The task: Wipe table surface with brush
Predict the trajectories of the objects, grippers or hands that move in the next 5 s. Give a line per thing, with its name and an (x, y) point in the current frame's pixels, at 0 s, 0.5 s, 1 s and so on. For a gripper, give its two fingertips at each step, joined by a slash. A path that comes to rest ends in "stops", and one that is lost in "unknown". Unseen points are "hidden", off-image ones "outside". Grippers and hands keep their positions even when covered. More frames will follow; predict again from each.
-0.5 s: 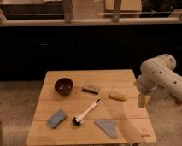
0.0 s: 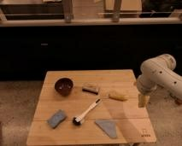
robot's right gripper: (141, 105)/(136, 85) (141, 105)/(136, 85) (141, 105)/(135, 85) (130, 107)/(125, 87) (127, 109)/(122, 88) (125, 109)/(118, 88) (123, 108)/(115, 88) (120, 107)/(112, 88) (119, 106)/(109, 87) (117, 105)/(107, 87) (116, 104)/(104, 87)

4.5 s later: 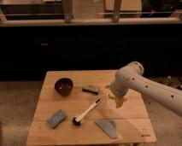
robot's right gripper: (117, 105)/(107, 87) (116, 104)/(104, 87) (113, 103)/(101, 87) (111, 101)/(98, 86) (109, 100)/(96, 87) (109, 100)/(95, 87) (108, 100)/(95, 88) (109, 100)/(96, 88) (109, 101)/(96, 89) (106, 105)/(91, 94) (101, 109)/(87, 98)

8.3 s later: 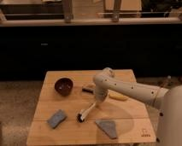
white dish brush with black bristles: (88, 111) (88, 110) (88, 109) (88, 109) (89, 106) (90, 103) (83, 105) (85, 109) (92, 106) (95, 102) (88, 101)
robot's right gripper: (98, 103)/(96, 101) (98, 102)/(97, 100) (99, 100)/(98, 98) (96, 100)/(94, 99) (102, 99)/(100, 97) (101, 94)/(100, 93) (93, 97)/(91, 95) (97, 101)/(95, 100) (104, 101)/(103, 100) (105, 94)/(103, 93) (98, 93)/(97, 91)

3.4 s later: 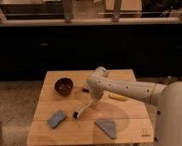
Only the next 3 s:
white dish brush with black bristles: (84, 109) (91, 106) (95, 103) (90, 101) (83, 105) (86, 110) (91, 110)
robot's right gripper: (95, 101)/(93, 99) (103, 102)/(102, 100) (105, 95)/(104, 94) (100, 93)/(98, 91) (92, 95)/(91, 94) (95, 101)/(93, 100) (102, 102)/(100, 101)

